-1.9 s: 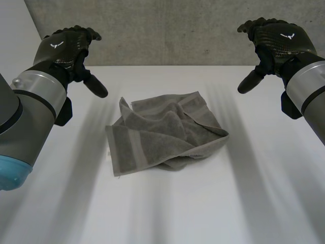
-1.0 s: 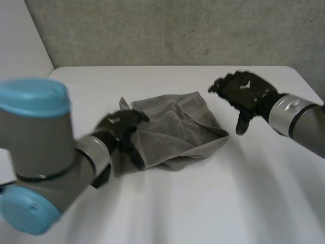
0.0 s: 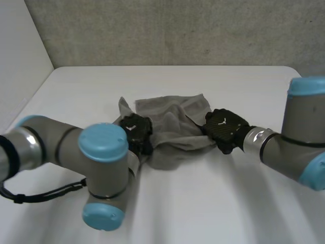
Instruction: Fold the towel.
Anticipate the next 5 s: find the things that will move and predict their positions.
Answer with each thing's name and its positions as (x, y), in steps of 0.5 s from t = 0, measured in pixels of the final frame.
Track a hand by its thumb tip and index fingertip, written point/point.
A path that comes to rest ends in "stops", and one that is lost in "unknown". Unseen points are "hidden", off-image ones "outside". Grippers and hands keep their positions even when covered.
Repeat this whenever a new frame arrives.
gray towel: (165, 130) (163, 133) (166, 133) (173, 129) (181, 124) (181, 130) (178, 139) (178, 139) (178, 139) (180, 139) (183, 139)
left hand: (149, 152)/(151, 133) (156, 160)/(156, 129) (155, 162)/(156, 126) (142, 157)/(148, 127) (129, 152)/(140, 127) (121, 165)/(136, 139) (115, 184)/(133, 149) (114, 187)/(133, 151) (113, 189)/(133, 152) stops
right hand: (218, 146)/(204, 131) (212, 151)/(199, 138) (211, 155)/(198, 142) (219, 156)/(205, 140) (226, 156)/(211, 138) (238, 164)/(218, 137) (251, 165)/(225, 132) (243, 147)/(215, 123) (235, 132)/(212, 119) (246, 136)/(233, 126) (271, 150)/(254, 136)

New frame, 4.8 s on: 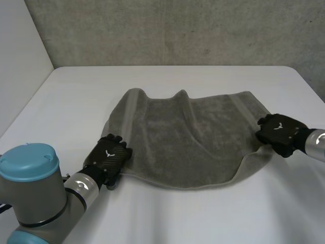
gray towel: (183, 139) (183, 139) (184, 139) (184, 139) (184, 139) (185, 139) (185, 139) (185, 140) (186, 141) (187, 131) (186, 100)
left hand: (111, 188)/(131, 151) (111, 188)/(131, 151) (111, 188)/(131, 151) (111, 188)/(131, 151) (111, 188)/(131, 151) (111, 188)/(131, 151) (111, 188)/(130, 151) (110, 186)/(129, 150) (109, 178)/(124, 144) (107, 148)/(116, 125) (93, 89)/(99, 69)
right hand: (272, 148)/(257, 135) (269, 154)/(250, 136) (267, 160)/(242, 137) (265, 163)/(237, 136) (267, 157)/(240, 129) (268, 151)/(243, 122) (269, 147)/(247, 121) (267, 149)/(255, 136) (272, 156)/(260, 141) (265, 141)/(253, 129) (269, 89)/(257, 75)

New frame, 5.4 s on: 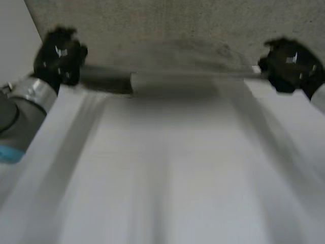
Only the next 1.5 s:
gray towel: (170, 69) (185, 126) (196, 147) (196, 136)
left hand: (77, 80)/(84, 57) (86, 140)/(96, 118) (93, 135)/(102, 120) (107, 121)/(115, 107)
right hand: (270, 81)/(261, 66) (287, 135)/(274, 120) (274, 136)/(259, 125) (263, 116)/(249, 103)

